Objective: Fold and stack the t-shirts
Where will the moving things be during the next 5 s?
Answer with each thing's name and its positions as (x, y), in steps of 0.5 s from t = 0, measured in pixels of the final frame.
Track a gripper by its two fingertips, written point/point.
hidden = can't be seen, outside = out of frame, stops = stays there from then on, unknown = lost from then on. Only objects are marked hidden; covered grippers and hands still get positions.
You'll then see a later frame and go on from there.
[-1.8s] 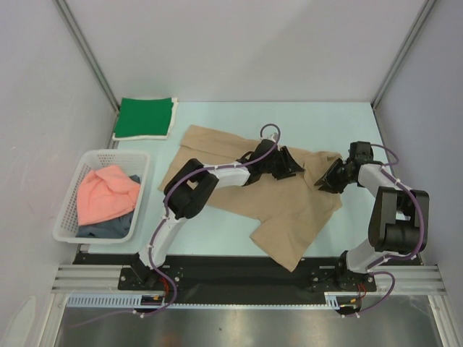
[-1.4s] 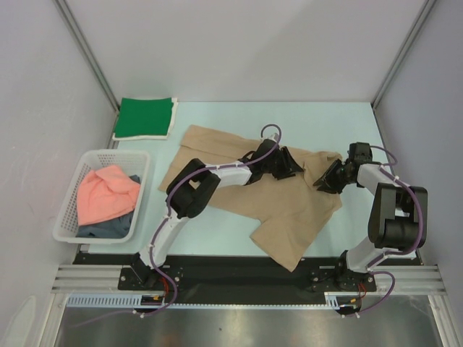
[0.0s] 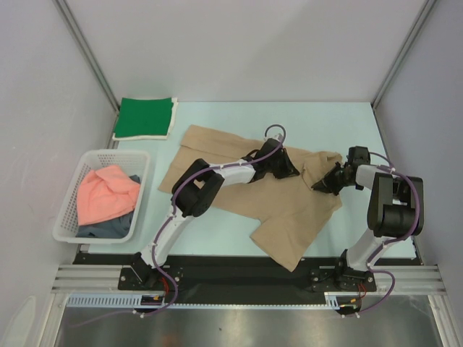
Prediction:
robot's left gripper: (298, 174)/(298, 174) (294, 173)/(294, 173) (286, 182)/(286, 182) (279, 191)/(281, 192) (255, 166)/(264, 166) (219, 143)/(226, 139) (213, 142)/(220, 138) (211, 143)/(218, 138) (210, 142)/(217, 136) (197, 120)/(208, 115) (194, 154)/(205, 149)
robot's right gripper: (313, 187)/(313, 187) (317, 186)/(317, 186) (321, 194)/(321, 194) (320, 200)/(321, 200) (330, 167)/(342, 179) (335, 156)/(340, 162) (332, 154)/(337, 160) (338, 159)/(338, 159) (342, 158)/(343, 159) (338, 145)/(351, 158) (338, 155)/(348, 164)

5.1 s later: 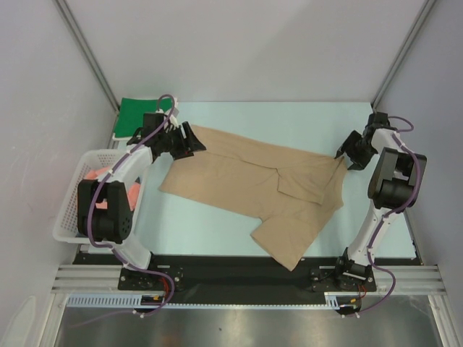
tan t-shirt: (260, 187) (265, 184) (276, 178) (280, 174) stops
robot's left gripper: (194, 154)/(205, 148) (195, 146)/(206, 141) (207, 154)/(218, 150) (231, 165)/(242, 163) (210, 167)/(221, 164) (206, 173)/(217, 170) (207, 175)/(218, 171) (209, 174)/(220, 170) (210, 173)/(220, 169) (208, 146)/(220, 141) (201, 135)/(212, 131)
robot's right gripper: (336, 158)/(348, 168) (341, 165)/(343, 166) (342, 131)/(350, 135) (335, 138)/(347, 144) (288, 169)/(296, 169) (292, 172)/(299, 171) (297, 172)/(299, 172) (297, 170)/(297, 170) (294, 173)/(296, 173) (322, 150)/(334, 160) (339, 127)/(346, 133)

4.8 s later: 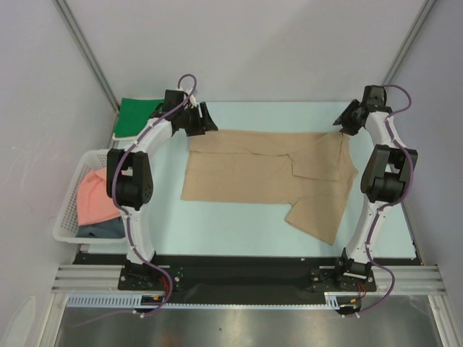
robot's left gripper: (205, 133)/(217, 129) (196, 136)/(208, 132) (193, 141)/(205, 137) (192, 145)/(205, 140) (183, 167)/(195, 161) (178, 201)/(186, 194) (178, 199)/(185, 194) (178, 198)/(186, 191) (180, 199)/(186, 194) (183, 196)/(183, 196) (183, 198)/(183, 198)
robot's right gripper: (335, 125)/(341, 131) (339, 126)/(348, 134) (339, 137)/(350, 143) (345, 140)/(349, 142) (349, 138)/(370, 149) (318, 175)/(338, 187) (337, 190)/(350, 203) (341, 194)/(354, 208) (344, 197)/(357, 212) (345, 205)/(358, 220) (344, 217)/(352, 226)

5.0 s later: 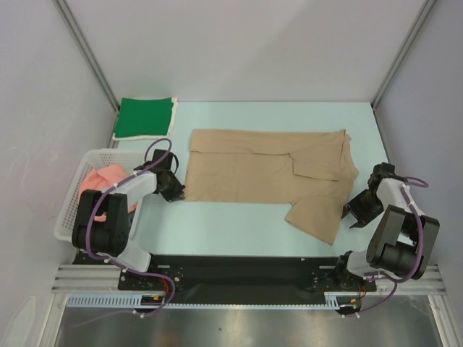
tan t-shirt: (280, 174) (280, 174) (280, 174) (280, 174) (277, 164) (276, 158) stops
robot's left gripper: (183, 198)/(183, 198) (183, 197)/(183, 197) (183, 196)/(183, 196) (179, 194)/(179, 194) (182, 166)/(182, 166) (188, 152)/(188, 152) stops
robot's right gripper: (344, 218)/(351, 226) (334, 219)/(342, 227) (336, 220)/(336, 220) (343, 215)/(343, 215) (346, 173)/(346, 173) (341, 154)/(341, 154) (338, 146)/(338, 146) (339, 145)/(339, 146) (342, 148)/(342, 148) (336, 153)/(345, 163) (328, 165)/(332, 170)

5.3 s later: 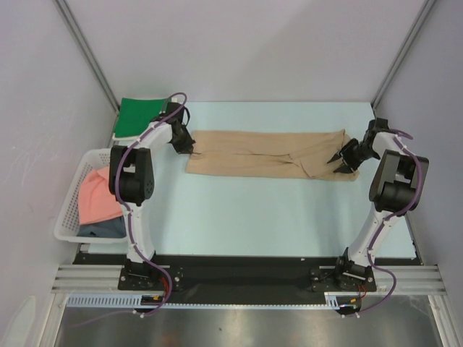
robot's right gripper: (329, 163)/(335, 171) (329, 166)/(334, 174) (330, 163)/(332, 166) (329, 159)/(333, 164) (326, 159)/(329, 163) (326, 161)/(329, 166) (341, 157)/(351, 169) (344, 157)/(350, 163) (344, 157)/(348, 161) (342, 146)/(342, 146) (343, 127)/(343, 127)

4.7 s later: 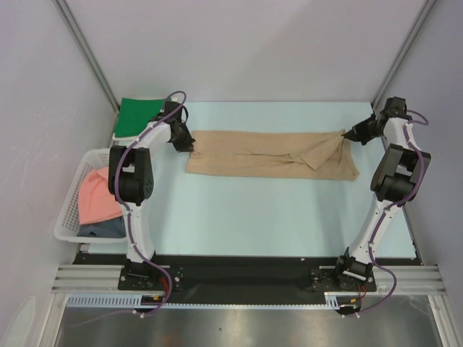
robot's left gripper: (192, 150)/(192, 150) (190, 149)/(190, 149) (190, 150)/(190, 150) (174, 151)/(190, 144) (190, 151)/(207, 147) (184, 165)/(196, 155) (184, 171)/(191, 159) (188, 169)/(192, 163) (189, 170)/(189, 170) (188, 176)/(189, 175) (176, 177)/(186, 169)
robot's right gripper: (343, 137)/(343, 137) (343, 121)/(343, 121) (339, 125)/(339, 125) (335, 124)/(335, 127) (349, 134)/(357, 147) (340, 153)/(350, 166) (328, 155)/(340, 167) (328, 155)/(340, 167) (329, 156)/(339, 168) (324, 158)/(334, 171) (293, 161)/(301, 169)

